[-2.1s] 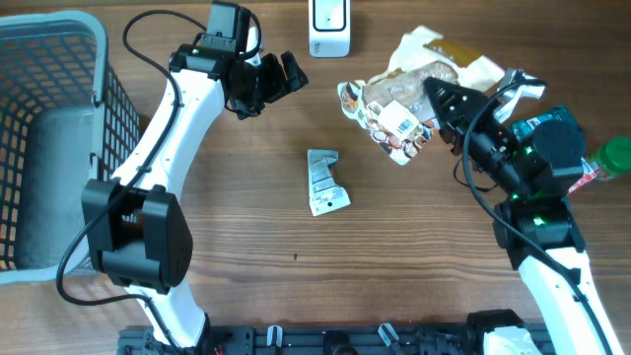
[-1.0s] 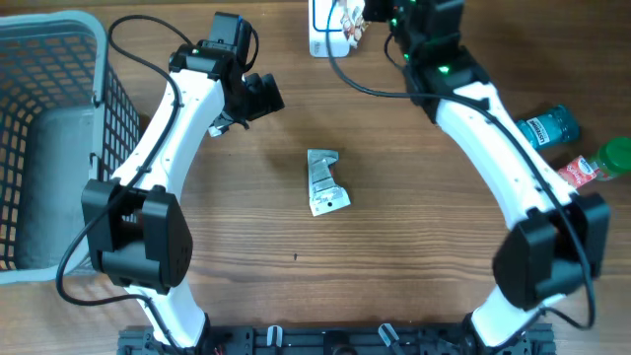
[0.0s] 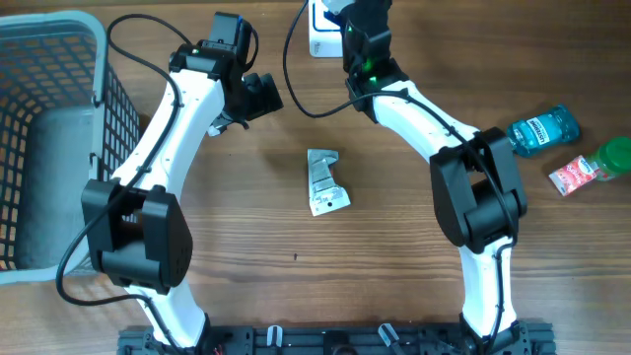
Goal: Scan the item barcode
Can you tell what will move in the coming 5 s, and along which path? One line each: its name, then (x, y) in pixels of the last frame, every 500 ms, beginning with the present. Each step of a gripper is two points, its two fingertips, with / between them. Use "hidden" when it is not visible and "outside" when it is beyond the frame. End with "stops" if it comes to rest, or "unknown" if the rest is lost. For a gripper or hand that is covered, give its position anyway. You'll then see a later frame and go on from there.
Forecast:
beige snack pouch: hidden hidden hidden hidden hidden hidden (299, 0) hidden hidden hidden (609, 54)
robot's left gripper: (228, 123)/(272, 106) (228, 123)/(272, 106) (214, 115)/(259, 100) (159, 118)/(205, 96) stops
robot's right gripper: outside outside outside outside outside outside (305, 3)/outside outside outside outside outside

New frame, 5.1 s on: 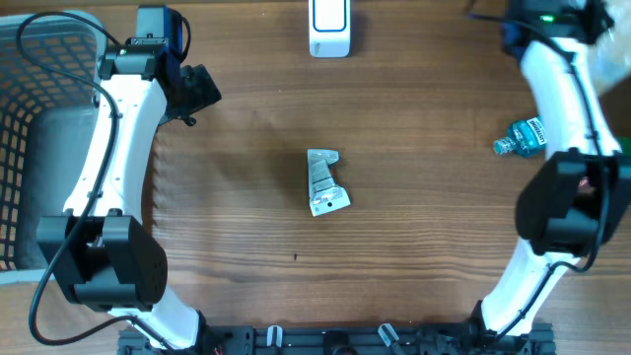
beige snack pouch: (609, 54) (603, 117) (594, 118) stops
small black and red packet with white back: (325, 182) (325, 182) (325, 182) (325, 182) (325, 182) (323, 183) (321, 183) (316, 182) (316, 182) (335, 187) (342, 204)
robot's left gripper: (159, 120)/(205, 98) (159, 120)/(205, 98) (159, 120)/(205, 98) (159, 108)/(205, 85) (165, 119)/(210, 97) (165, 122)/(211, 99) (165, 123)/(211, 100) (165, 124)/(211, 102) stops
robot's right gripper: (617, 26)/(617, 26) (617, 73)/outside (573, 12)/outside (388, 107)/(432, 117) (329, 155)/(357, 154) (320, 166)/(340, 166) (316, 182)/(330, 183) (316, 188)/(317, 188) (313, 187)/(314, 187) (336, 181)/(337, 181) (346, 184)/(347, 184)

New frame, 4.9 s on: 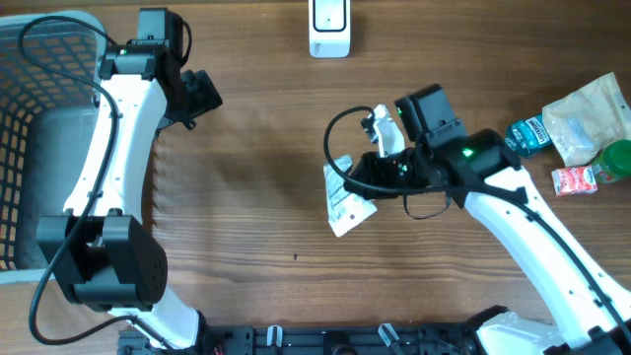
small black and red packet with white back: (346, 196) (325, 237) stops
robot's left gripper: (161, 126)/(207, 105) (161, 126)/(207, 105) (161, 126)/(207, 105) (178, 113)/(222, 89) (291, 177)/(320, 163) (310, 239)/(329, 222) (317, 240)/(336, 226) (306, 234)/(331, 218) (311, 232)/(335, 221) (318, 238)/(338, 230) (319, 235)/(338, 228)
robot's right gripper: (347, 185)/(347, 185) (349, 184)/(349, 184) (344, 200)/(389, 206) (370, 181)/(415, 193) (421, 167)/(466, 186) (421, 168)/(467, 186) (423, 169)/(465, 185) stops

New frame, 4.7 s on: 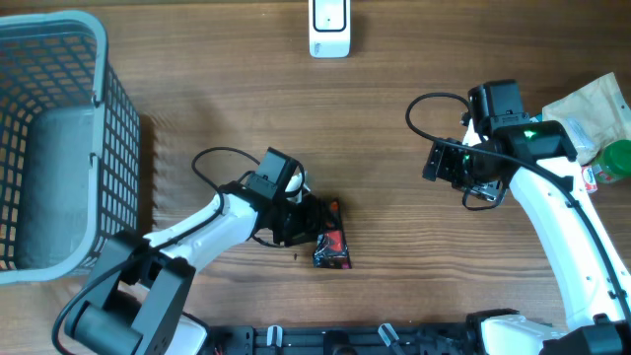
small black and red packet with white back: (330, 236) (330, 236) (330, 236) (331, 236) (333, 236) (339, 236) (349, 233) stops
robot's left gripper: (318, 236)/(338, 228) (321, 233)/(339, 226) (322, 229)/(339, 222) (329, 231)/(340, 226) (331, 230)/(345, 226) (337, 228)/(339, 228) (343, 222)/(343, 222) (320, 170)/(320, 169) (290, 202)/(317, 186) (258, 201)/(288, 182) (255, 202)/(286, 184)
robot's right gripper: (426, 169)/(461, 182) (427, 170)/(460, 182) (428, 170)/(460, 182) (429, 171)/(458, 181) (429, 171)/(454, 181) (430, 172)/(453, 181) (430, 172)/(453, 181) (426, 170)/(456, 183) (382, 212)/(423, 225) (364, 216)/(403, 223) (346, 211)/(386, 216)

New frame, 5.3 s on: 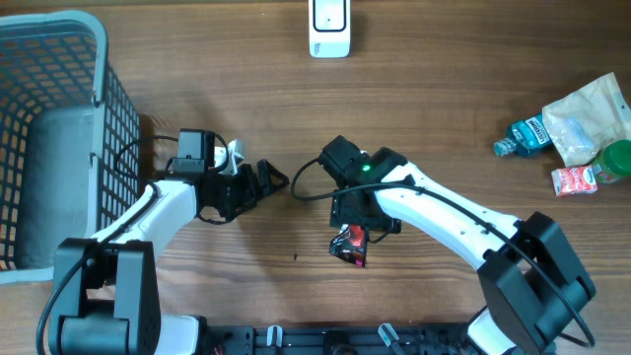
small black and red packet with white back: (353, 232) (353, 233) (362, 239) (357, 237) (343, 238) (328, 239) (320, 222) (330, 160) (337, 118) (336, 110) (327, 56)
robot's right gripper: (344, 220)/(382, 224) (348, 226)/(381, 229) (357, 232)/(375, 234) (353, 229)/(367, 231) (340, 234)/(352, 235) (332, 234)/(336, 234) (327, 216)/(327, 217) (336, 144)/(336, 144) (347, 108)/(347, 108) (344, 102)/(343, 103) (339, 47)/(339, 48)

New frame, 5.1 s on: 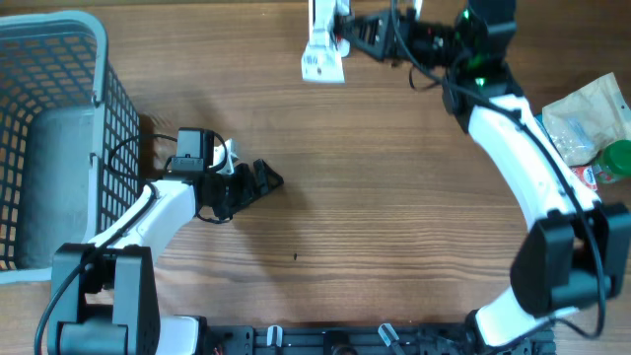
small black and red packet with white back: (324, 43) (313, 9) hidden hidden hidden hidden hidden hidden hidden hidden hidden
robot's right gripper: (337, 26)/(337, 27) outside outside outside outside (309, 7)/(309, 6) (311, 6)/(311, 5) (312, 11)/(313, 11) (312, 6)/(312, 5) outside (553, 35)/(554, 35)

